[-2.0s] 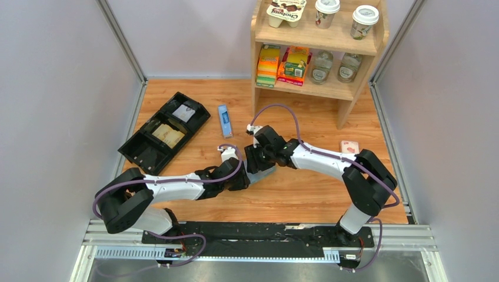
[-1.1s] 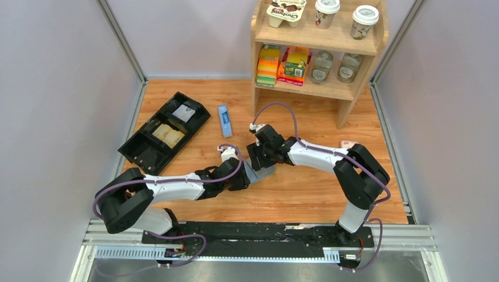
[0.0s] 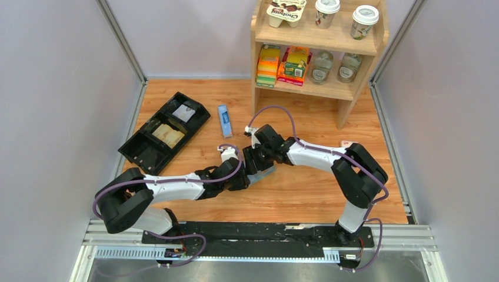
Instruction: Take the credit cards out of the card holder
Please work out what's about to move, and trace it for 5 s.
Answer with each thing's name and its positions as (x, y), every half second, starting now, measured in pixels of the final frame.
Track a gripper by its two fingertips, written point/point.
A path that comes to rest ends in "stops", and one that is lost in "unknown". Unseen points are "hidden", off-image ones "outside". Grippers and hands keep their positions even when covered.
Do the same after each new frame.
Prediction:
robot's left gripper: (243, 182)/(249, 181) (232, 187)/(239, 186) (229, 189)/(236, 187) (228, 188)/(234, 186) (236, 181)/(241, 179) (240, 173)/(246, 170) (243, 176)/(249, 172) (243, 177)/(248, 173) (242, 177)/(246, 174) (244, 173)/(245, 173) (245, 172)/(245, 172)
robot's right gripper: (246, 173)/(255, 169) (241, 178)/(249, 175) (234, 180)/(242, 178) (234, 183)/(240, 182) (246, 162)/(254, 161) (252, 166)/(260, 165) (251, 171)/(258, 170) stops

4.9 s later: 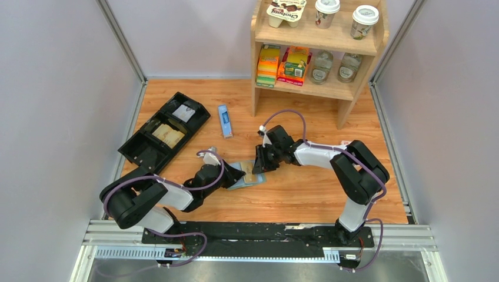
gold credit card: (248, 172) (243, 174) (232, 178) (220, 169) (183, 142) (173, 132) (172, 132) (171, 133) stops
robot's left gripper: (245, 172)/(245, 172) (240, 174)/(240, 174) (228, 179)/(228, 179) (215, 163)/(215, 163) (181, 141)/(181, 141) (170, 130)/(170, 130) (171, 130)/(171, 130) (173, 134)/(175, 134) (160, 119)/(168, 120) (207, 153)/(215, 154) (226, 174)/(233, 174)
robot's right gripper: (253, 173)/(257, 172) (251, 173)/(255, 173) (251, 173)/(255, 173) (250, 173)/(256, 172) (249, 172)/(261, 169) (250, 173)/(265, 169) (250, 172)/(264, 168) (249, 172)/(264, 168) (250, 172)/(265, 168) (253, 173)/(267, 169) (251, 173)/(262, 169)

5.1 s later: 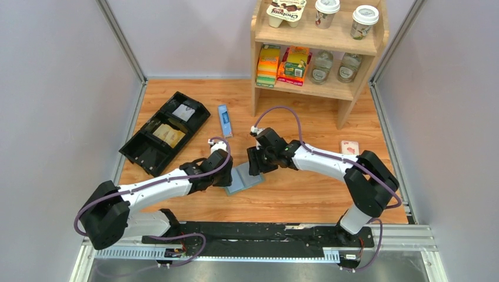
robot's left gripper: (226, 179)/(231, 179) (224, 185)/(228, 185) (226, 184)/(230, 184) (227, 184)/(230, 184) (221, 186)/(226, 185) (224, 180)/(230, 178) (237, 179)/(243, 177) (237, 181)/(242, 178) (237, 178)/(239, 177) stops
robot's right gripper: (250, 173)/(260, 170) (248, 179)/(256, 176) (246, 181)/(254, 178) (241, 182)/(253, 176) (242, 180)/(252, 176) (247, 174)/(253, 171) (248, 174)/(253, 172) (245, 177)/(249, 175) stops

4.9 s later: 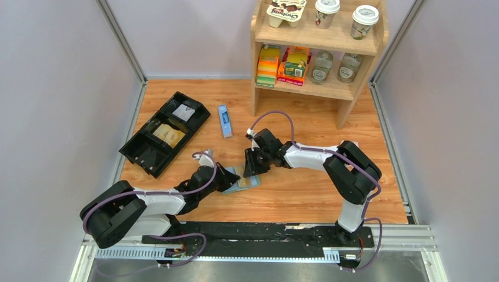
light blue card holder: (238, 179) (236, 180) (236, 181) (236, 181) (245, 178) (249, 178) stops
gold credit card: (242, 177) (237, 178) (229, 178) (212, 166) (186, 139) (171, 129) (170, 134) (169, 135) hidden (169, 135) (169, 135)
robot's left gripper: (240, 176)/(240, 176) (234, 177)/(234, 177) (228, 178)/(228, 178) (209, 167)/(209, 167) (186, 138)/(186, 138) (169, 126)/(169, 126) (176, 132)/(176, 132) (166, 127)/(172, 129) (183, 124)/(191, 125) (221, 168)/(228, 168) (231, 178)/(237, 177)
robot's right gripper: (245, 176)/(249, 175) (242, 177)/(246, 176) (242, 177)/(246, 176) (243, 176)/(248, 175) (247, 177)/(256, 174) (249, 179)/(261, 174) (249, 178)/(262, 173) (250, 177)/(263, 172) (255, 173)/(268, 168) (260, 174)/(270, 171) (258, 174)/(266, 172)

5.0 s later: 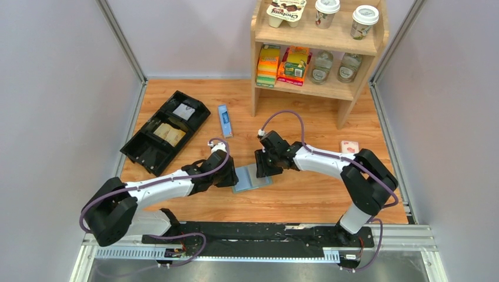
light blue card holder: (249, 178) (251, 177) (253, 176) (254, 176) (254, 176) (254, 176) (254, 176) (254, 176) (257, 176) (262, 173) (262, 173)
robot's left gripper: (231, 180)/(238, 179) (233, 183)/(239, 182) (235, 182)/(241, 181) (235, 182)/(241, 181) (233, 183)/(239, 182) (233, 183)/(239, 183) (231, 183)/(238, 182) (234, 172)/(242, 170) (248, 177)/(255, 175) stops
robot's right gripper: (258, 176)/(266, 174) (254, 177)/(261, 176) (250, 177)/(260, 175) (256, 175)/(259, 174) (255, 175)/(261, 174) (253, 173)/(259, 172) (258, 172)/(259, 172) (259, 174)/(262, 174) (257, 171)/(269, 171) (270, 169)/(277, 168) (269, 170)/(273, 170)

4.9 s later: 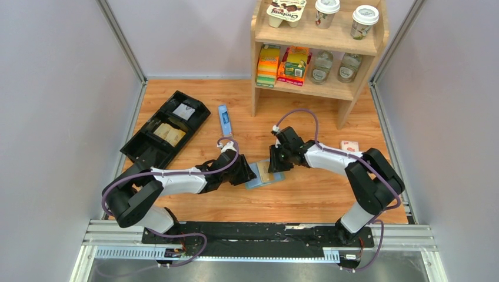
gold credit card: (266, 172) (265, 171) (265, 171) (265, 171) (266, 171) (265, 170) (256, 168) (226, 151) (191, 137) (173, 132) (171, 134)
robot's left gripper: (249, 178)/(256, 176) (251, 176)/(258, 173) (255, 168)/(261, 165) (260, 168)/(266, 165) (263, 167)/(265, 166) (263, 166)/(263, 166) (253, 165)/(253, 165) (224, 148)/(224, 148) (186, 131)/(186, 131) (174, 129)/(174, 129) (170, 128)/(177, 129)
robot's right gripper: (269, 170)/(273, 170) (270, 170)/(273, 170) (270, 170)/(273, 170) (270, 169)/(273, 170) (270, 169)/(273, 170) (270, 169)/(273, 169) (270, 169)/(273, 169) (270, 167)/(280, 168) (270, 161)/(287, 160) (273, 166)/(290, 165) (275, 168)/(293, 167)

